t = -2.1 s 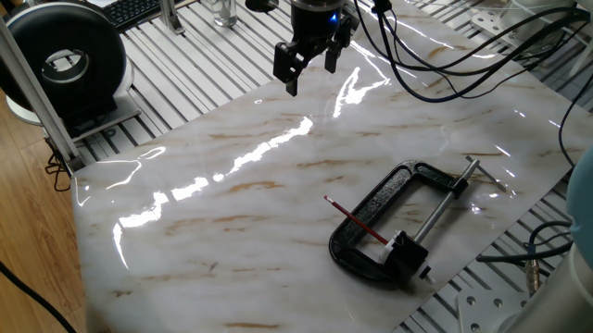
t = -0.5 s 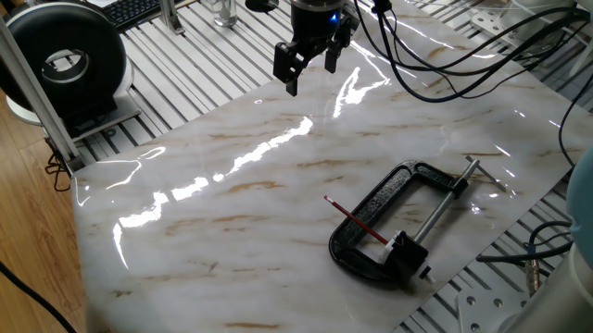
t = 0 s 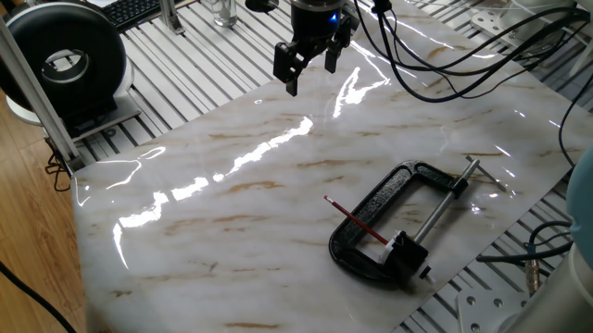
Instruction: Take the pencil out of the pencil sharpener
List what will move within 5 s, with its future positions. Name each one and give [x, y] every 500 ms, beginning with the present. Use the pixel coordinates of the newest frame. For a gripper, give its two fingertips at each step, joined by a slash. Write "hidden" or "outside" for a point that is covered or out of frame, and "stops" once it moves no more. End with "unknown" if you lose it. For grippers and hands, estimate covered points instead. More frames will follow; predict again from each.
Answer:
gripper: [294, 93]/[329, 73] [294, 93]/[329, 73] [305, 89]/[306, 89] [301, 89]/[301, 89] [300, 93]/[300, 93] [302, 106]/[303, 106] [306, 115]/[306, 115] [310, 116]/[311, 116] [315, 125]/[315, 125] [318, 154]/[324, 151] [321, 171]/[332, 166]

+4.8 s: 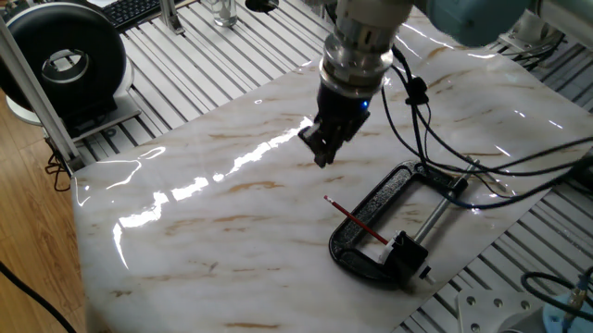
gripper: [318, 164]/[327, 160] [327, 176]/[337, 170] [336, 190]/[349, 181] [348, 199]/[358, 191] [355, 207]/[366, 197] [351, 215]/[362, 206] [348, 219]/[359, 210] [348, 220]/[357, 211] [347, 221]/[357, 212] [346, 221]/[354, 215] [345, 220]/[350, 215]

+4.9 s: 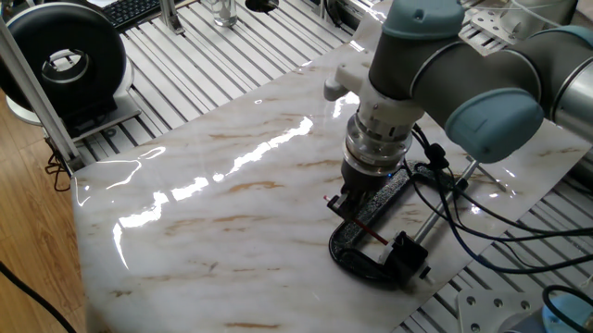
red pencil: [362, 225] [357, 219] [352, 214] [347, 209] [334, 200] [338, 187] [349, 190] [356, 191] [341, 184] [326, 178] [323, 179]
gripper: [345, 220]/[350, 215] [346, 214]/[347, 213] [340, 208]/[340, 208] [330, 197]/[330, 197] [315, 187]/[316, 187] [319, 180]/[320, 179] [343, 188]/[343, 187] [338, 186]/[338, 186] [315, 174]/[315, 173] [311, 171]/[312, 171] [309, 172]/[310, 171]

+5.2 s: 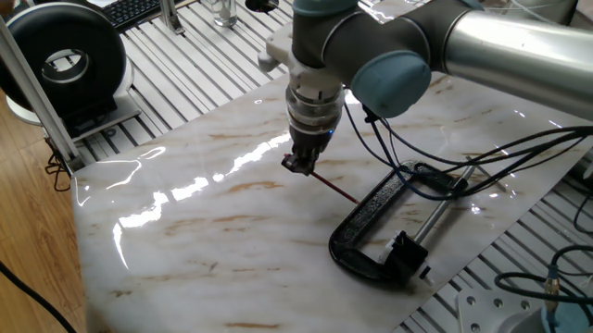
red pencil: [322, 179] [321, 173] [323, 167] [325, 164] [324, 170] [318, 170] [301, 163] [284, 155] [286, 146] [289, 138] [294, 134]
gripper: [308, 172]/[308, 172] [302, 168]/[302, 168] [312, 160]/[312, 159] [307, 154]/[308, 154] [307, 160]/[307, 160] [303, 158]/[304, 157] [286, 138]/[287, 138] [271, 145]/[271, 145] [267, 144]/[267, 144] [277, 128]/[277, 128] [286, 120]/[286, 120]

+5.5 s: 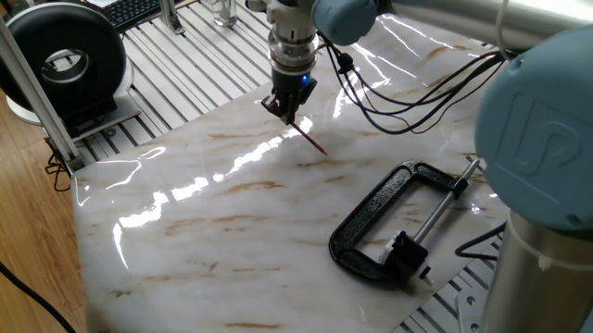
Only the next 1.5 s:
gripper: [283, 124]/[290, 120] [283, 126]/[294, 119] [288, 122]/[294, 118] [292, 109]/[296, 106]

